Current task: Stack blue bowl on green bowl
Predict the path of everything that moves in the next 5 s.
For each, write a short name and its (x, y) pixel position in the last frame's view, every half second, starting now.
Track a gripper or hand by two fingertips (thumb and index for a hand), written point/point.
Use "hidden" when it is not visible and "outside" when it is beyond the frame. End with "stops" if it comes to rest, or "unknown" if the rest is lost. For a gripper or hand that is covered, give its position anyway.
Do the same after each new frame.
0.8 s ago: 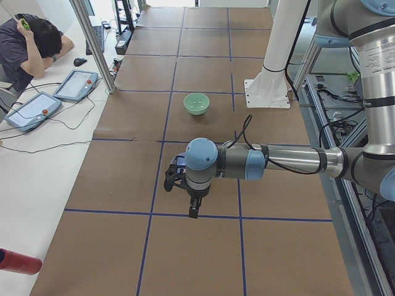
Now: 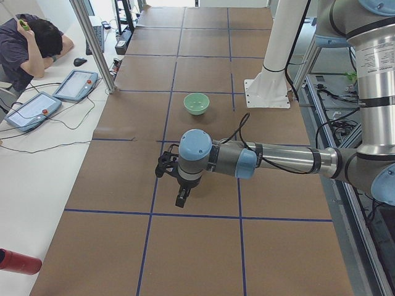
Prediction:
blue bowl: hidden hidden (186, 168) (186, 169) (186, 170) (187, 147) (189, 123) (191, 98) (196, 99) stops
black robot gripper: (179, 207)/(181, 202) (181, 199)/(183, 192) (184, 192)/(185, 183) (185, 188)/(186, 179) (187, 186)/(188, 181) (191, 161)/(191, 157) (194, 133)/(194, 130) (198, 106)/(197, 104) (204, 105)/(202, 102) (205, 106)/(202, 103) (204, 109)/(201, 105)
human hand on the right: (23, 22)/(21, 20) (25, 23)/(24, 20) (27, 24)/(26, 21) (41, 30)/(42, 29) (63, 40)/(68, 41) (68, 44)/(73, 45) (71, 48)/(76, 48) (73, 51)/(79, 51) stops
human hand on the left: (41, 61)/(38, 66) (41, 61)/(38, 66) (41, 61)/(38, 66) (48, 52)/(48, 56) (61, 37)/(64, 38) (55, 42)/(56, 44) (46, 50)/(45, 53) (38, 57)/(34, 61) stops

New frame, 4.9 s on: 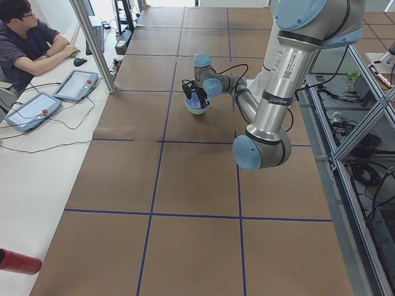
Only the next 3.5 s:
black robot gripper: (206, 107)/(202, 103) (199, 117)/(197, 112) (192, 126)/(192, 121) (186, 147)/(187, 141) (181, 191)/(183, 185) (184, 203)/(186, 196) (187, 214)/(189, 208) (189, 224)/(191, 217)

